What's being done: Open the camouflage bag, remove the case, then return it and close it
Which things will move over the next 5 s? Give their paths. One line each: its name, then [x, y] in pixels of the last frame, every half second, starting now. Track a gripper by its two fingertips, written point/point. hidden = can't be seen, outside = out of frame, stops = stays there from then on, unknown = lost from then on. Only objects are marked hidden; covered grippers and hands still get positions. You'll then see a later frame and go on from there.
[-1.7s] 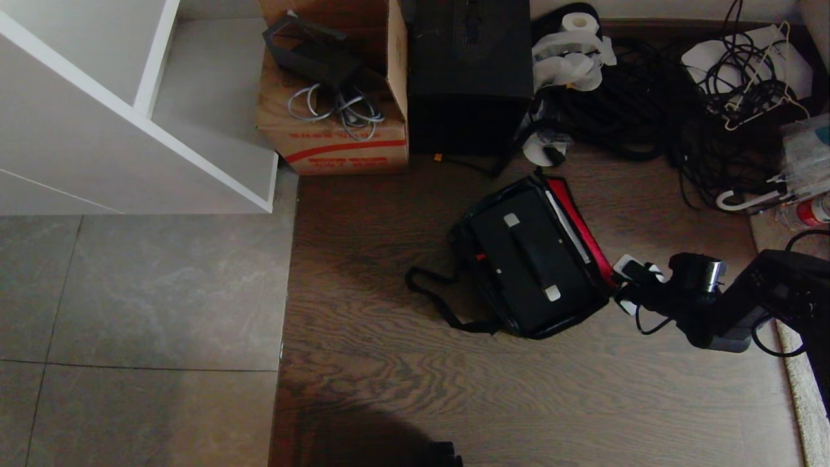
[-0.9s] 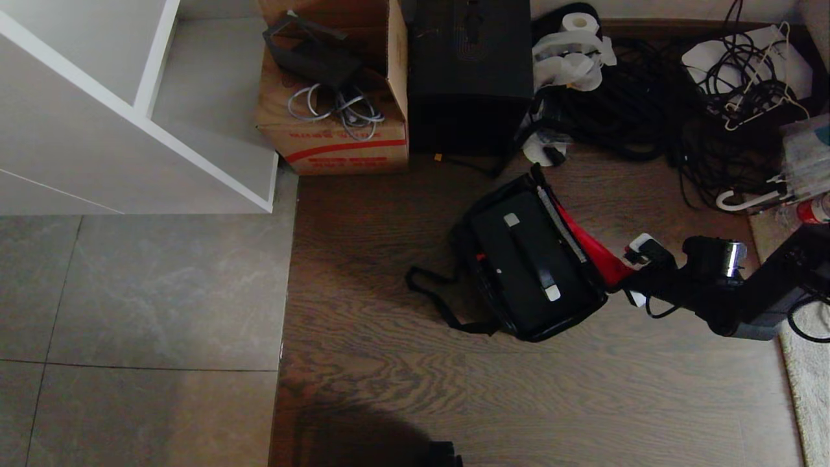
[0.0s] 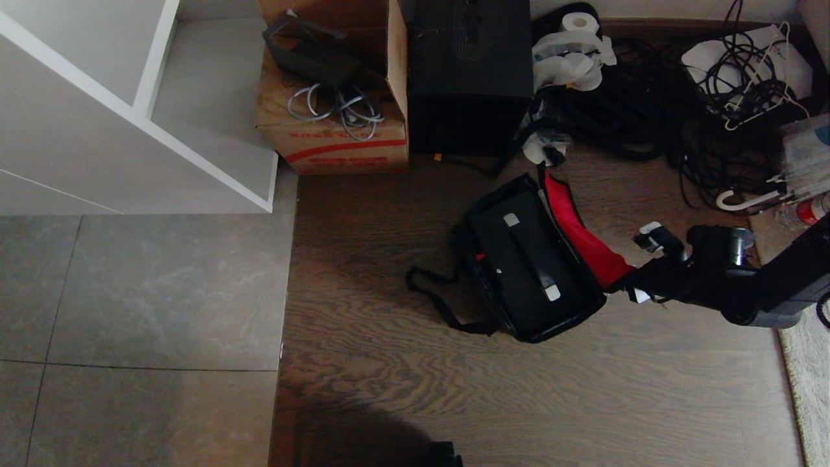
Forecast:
camouflage bag with red lining: [537, 256] [537, 256] [537, 254] [541, 250] [543, 246] [544, 242] [542, 240] [540, 241] [537, 248] [535, 255] [534, 256]
robot's right gripper: [614, 263]/[615, 262] [606, 274]/[608, 273] [607, 268]/[608, 267] [618, 240]/[619, 238] [617, 224]/[618, 222] [594, 256]/[599, 247] [558, 280]/[573, 246] [551, 305]/[571, 266] [540, 324]/[561, 298] [542, 308]/[563, 296] [605, 260]/[633, 261]

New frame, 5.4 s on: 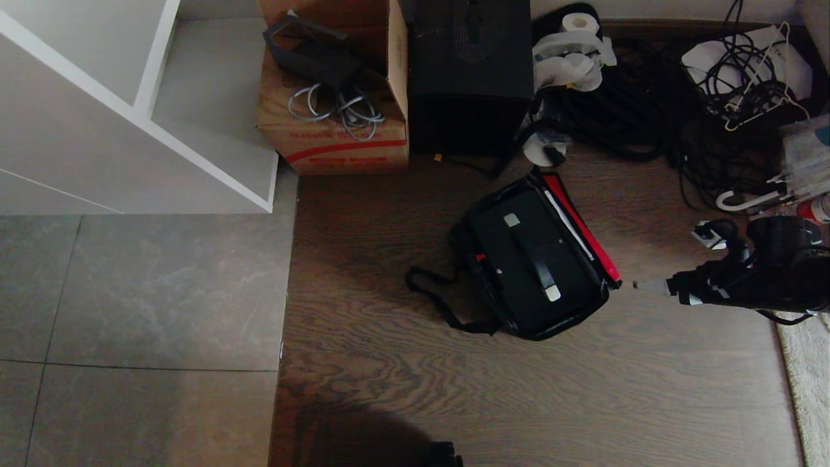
robot's right gripper: [637, 278]/[674, 271] [653, 308]/[686, 281] [639, 302]/[673, 290] [626, 261]/[655, 288] [632, 286]/[668, 306] [628, 252]/[648, 291] [624, 244]/[633, 285] [620, 245]/[629, 285] [613, 238]/[621, 275] [613, 247]/[616, 260] [622, 238]/[622, 239]

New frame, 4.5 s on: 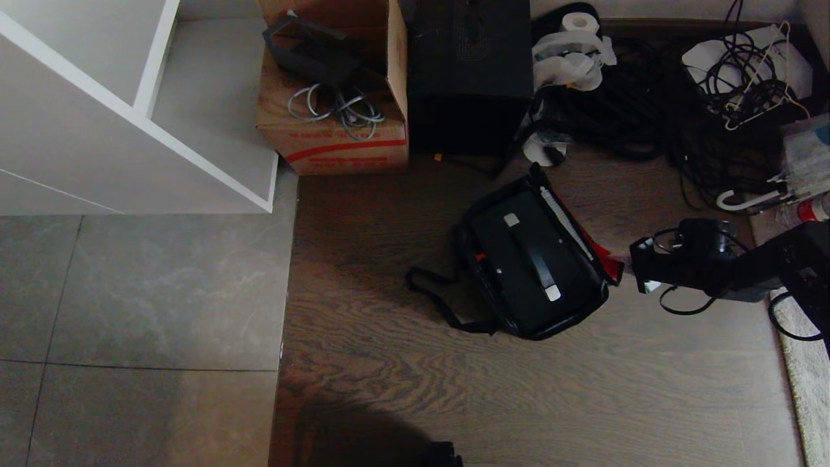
camouflage bag with red lining: [534, 256] [535, 256] [536, 257] [537, 258] [539, 257] [539, 256] [538, 257] [533, 263] [521, 275] [514, 279] [513, 279]
black case with handle: [530, 257] [530, 257] [530, 257] [530, 257] [530, 257] [530, 257] [530, 257] [526, 262] [515, 274] stops
robot's right gripper: [613, 249]/[615, 257] [622, 238]/[623, 239] [604, 263]/[605, 264] [597, 270]/[598, 271] [588, 291]/[589, 291] [586, 294]/[587, 295] [578, 296]/[584, 304] [576, 301]/[578, 313] [553, 326]/[554, 336] [549, 318]/[555, 326] [546, 298]/[563, 304]

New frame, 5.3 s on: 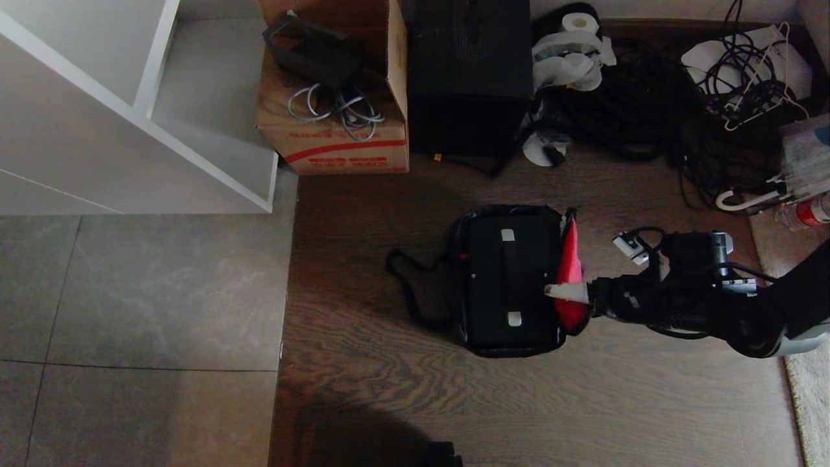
camouflage bag with red lining: [515, 280] [516, 279] [523, 277] [531, 276] [523, 278] stops
robot's right gripper: [548, 285]/[573, 291] [551, 271]/[578, 276] [529, 293]/[552, 295] [504, 290]/[524, 296] [461, 275]/[479, 289] [518, 219]/[536, 247] [608, 240]/[630, 270] [620, 254]/[646, 278] [613, 273]/[639, 295] [615, 330]/[653, 361] [607, 338]/[646, 376]

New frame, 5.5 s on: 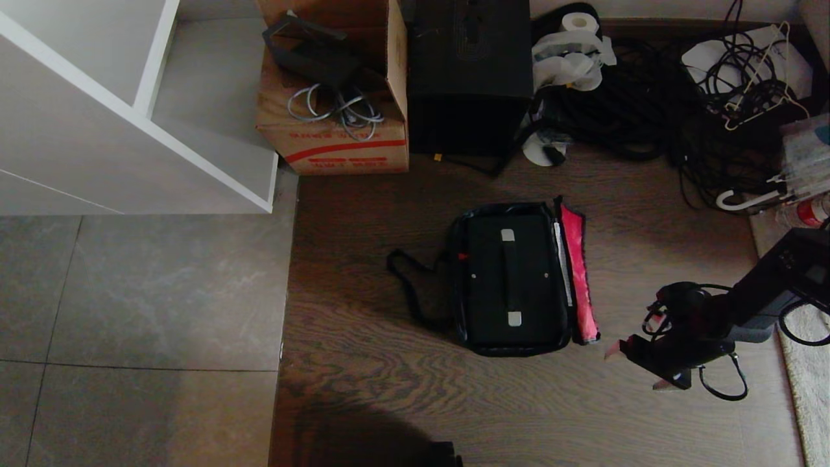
camouflage bag with red lining: [520, 279] [520, 279] [520, 279] [520, 279] [520, 279] [520, 279] [520, 279] [521, 278] [523, 276] [527, 276] [537, 274]
robot's right gripper: [609, 355]/[655, 379] [622, 361]/[664, 349] [610, 350]/[640, 316] [601, 348]/[627, 311] [596, 347]/[621, 312] [590, 343]/[617, 310] [583, 332]/[610, 300] [590, 321]/[604, 304] [600, 304]/[601, 303] [612, 297]/[612, 296] [602, 301]/[603, 300]

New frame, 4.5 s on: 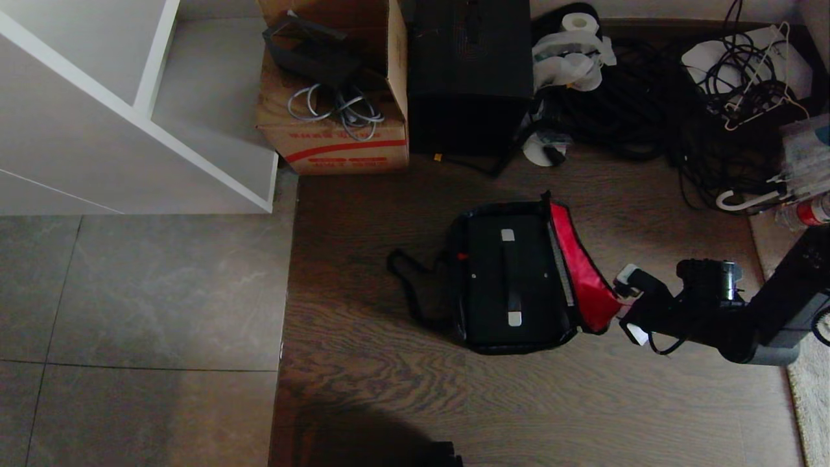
robot's right gripper: [611, 298]/[612, 297] [604, 301]/[605, 299] [578, 309]/[579, 308] [554, 312]/[555, 311] [539, 317]/[540, 316] [526, 313]/[527, 312] [519, 331]/[530, 310] [500, 324]/[523, 293] [476, 319]/[509, 294] [552, 295]/[586, 279] [616, 313]/[640, 304]

